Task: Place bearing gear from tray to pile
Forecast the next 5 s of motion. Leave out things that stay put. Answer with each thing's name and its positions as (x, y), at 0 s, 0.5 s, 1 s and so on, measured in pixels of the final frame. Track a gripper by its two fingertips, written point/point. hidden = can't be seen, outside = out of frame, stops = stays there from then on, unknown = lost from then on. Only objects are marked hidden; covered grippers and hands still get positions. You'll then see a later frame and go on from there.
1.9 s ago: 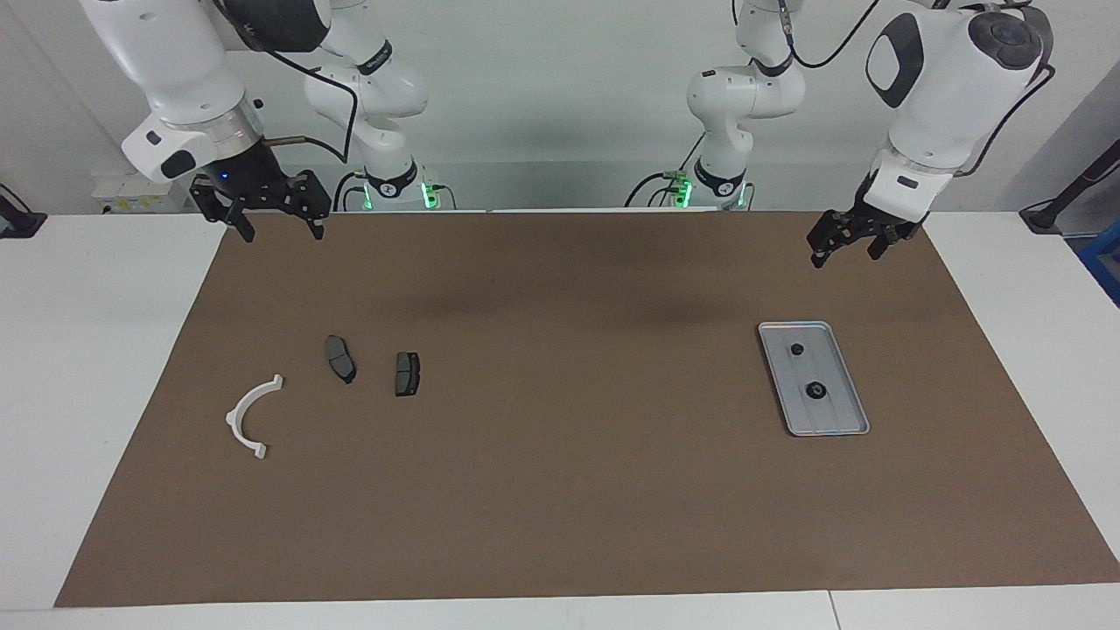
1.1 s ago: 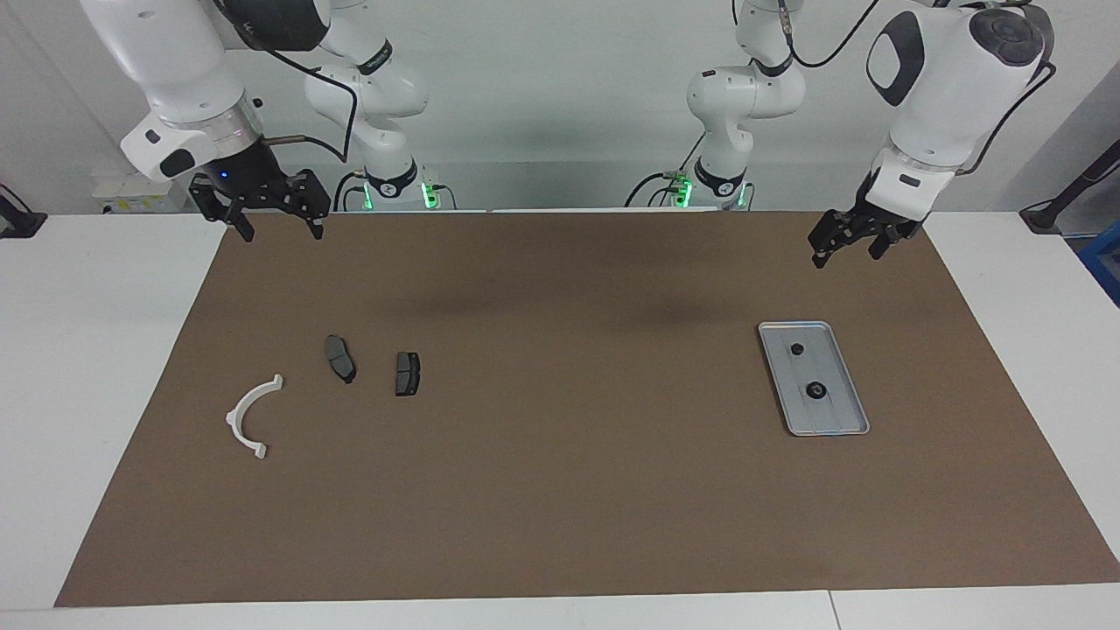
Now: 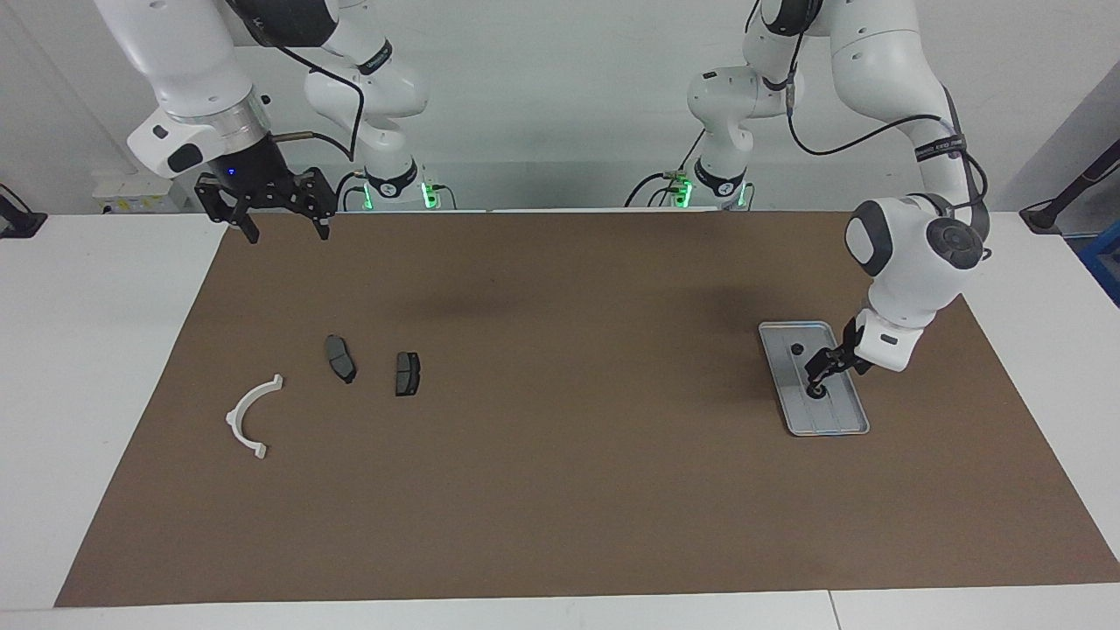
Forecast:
larger black bearing gear: (815, 390) (815, 390) (815, 390) (812, 387) (755, 387) (670, 384) (644, 383) stops
robot's left gripper: (817, 384)/(859, 371) (804, 386)/(839, 375) (805, 395)/(838, 385) (810, 395)/(825, 390) (752, 393)/(766, 384) (640, 392)/(653, 382) (640, 396)/(661, 379) (719, 362)/(758, 344) (784, 346)/(823, 338) (790, 350)/(825, 344) (786, 355)/(817, 349)
robot's right gripper: (257, 239)/(322, 235) (256, 235)/(321, 232) (255, 231)/(321, 228) (257, 230)/(323, 226) (258, 230)/(324, 226) (259, 230)/(324, 226) (270, 235)/(334, 233) (370, 259)/(424, 268) (503, 310)/(548, 327) (574, 344)/(617, 364) (600, 349)/(643, 368)

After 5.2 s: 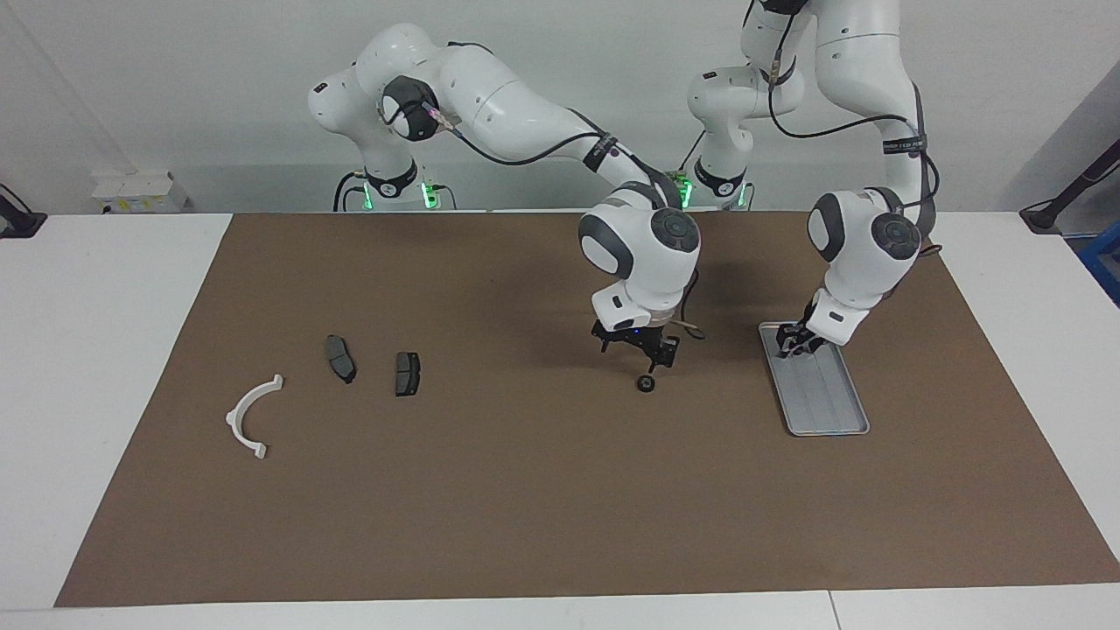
larger black bearing gear: (644, 383) (644, 383) (644, 383) (644, 383) (641, 382) (640, 381) (624, 373) (540, 358) (366, 385) (334, 442) (329, 456)
smaller black bearing gear: (796, 348) (796, 348) (793, 347) (817, 340) (814, 340) (812, 341) (798, 345) (750, 354) (628, 373) (610, 378) (614, 378)
robot's left gripper: (787, 355)/(814, 349) (787, 354)/(813, 349) (793, 351)/(803, 349) (818, 343)/(828, 340) (816, 343)/(826, 340) (813, 346)/(824, 342) (801, 349)/(811, 344) (756, 356)/(766, 351) (639, 380)/(649, 375) (617, 385)/(626, 380) (611, 387)/(635, 374)
robot's right gripper: (607, 351)/(650, 370) (620, 359)/(664, 377) (620, 368)/(663, 385) (625, 371)/(661, 385) (638, 377)/(652, 382) (638, 377)/(652, 382) (623, 369)/(638, 375) (525, 340)/(543, 345) (357, 374)/(378, 372) (321, 434)/(341, 432) (322, 450)/(340, 447)

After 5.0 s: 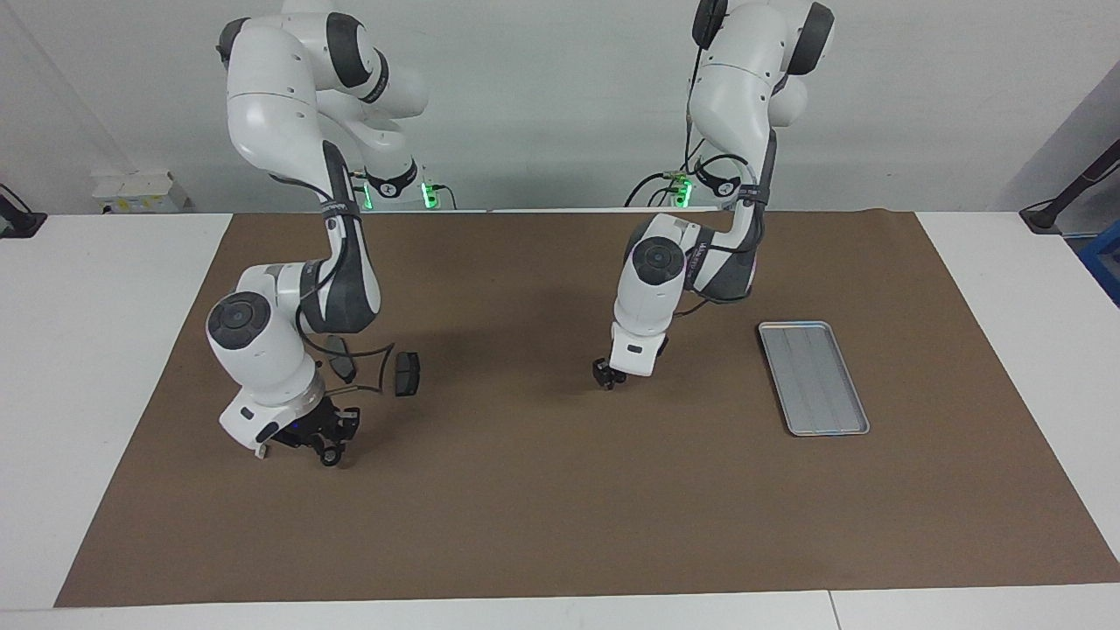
smaller black bearing gear: (614, 378) (619, 376) (619, 376) (619, 376) (619, 376) (619, 376) (619, 376) (619, 376) (592, 379) (551, 384) (436, 418)
robot's left gripper: (611, 388)/(637, 373) (726, 356)/(765, 333) (825, 287)/(869, 270) (831, 279)/(875, 263) (825, 279)/(870, 263) (825, 278)/(870, 262) (829, 257)/(876, 242) (829, 253)/(878, 239) (833, 251)/(888, 246) stops
robot's right gripper: (322, 450)/(340, 448) (326, 455)/(344, 453) (319, 455)/(354, 450) (414, 384)/(468, 389) (558, 328)/(606, 341) (590, 357)/(634, 370) (595, 370)/(639, 383) (598, 375)/(633, 387) (613, 382)/(624, 386) (568, 386)/(580, 389) (405, 415)/(420, 415)

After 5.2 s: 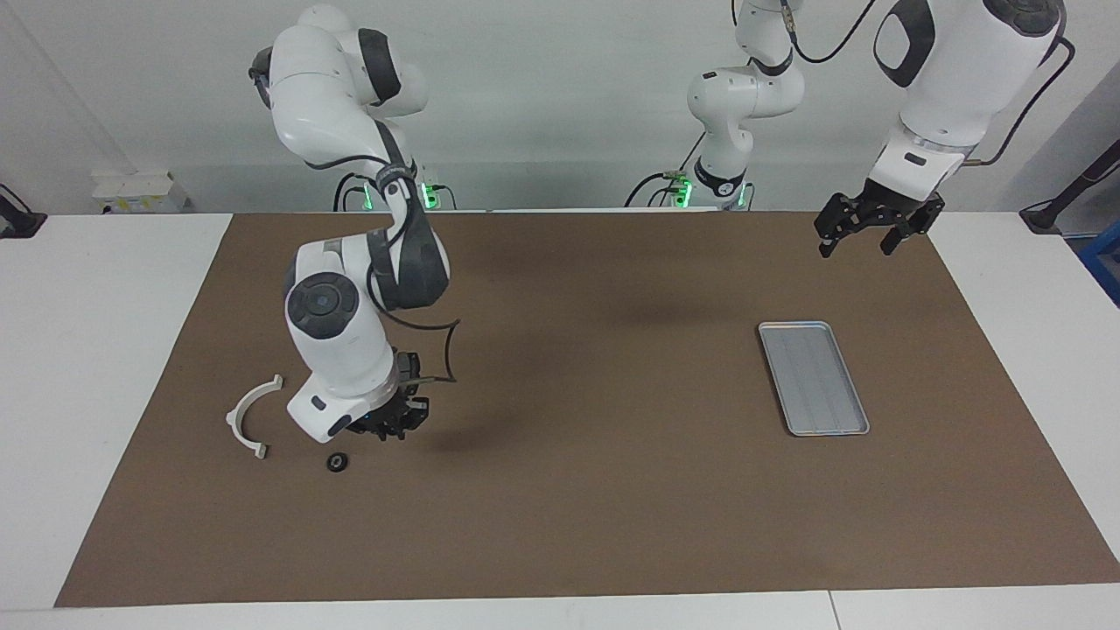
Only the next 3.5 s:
smaller black bearing gear: (389, 432) (373, 455) stops
robot's right gripper: (383, 438)/(398, 437) (368, 460)/(381, 458) (364, 458)/(392, 455) (346, 451)/(400, 445) (329, 445)/(385, 441) (281, 345)/(344, 342) (258, 226)/(325, 223) (260, 225)/(326, 223)

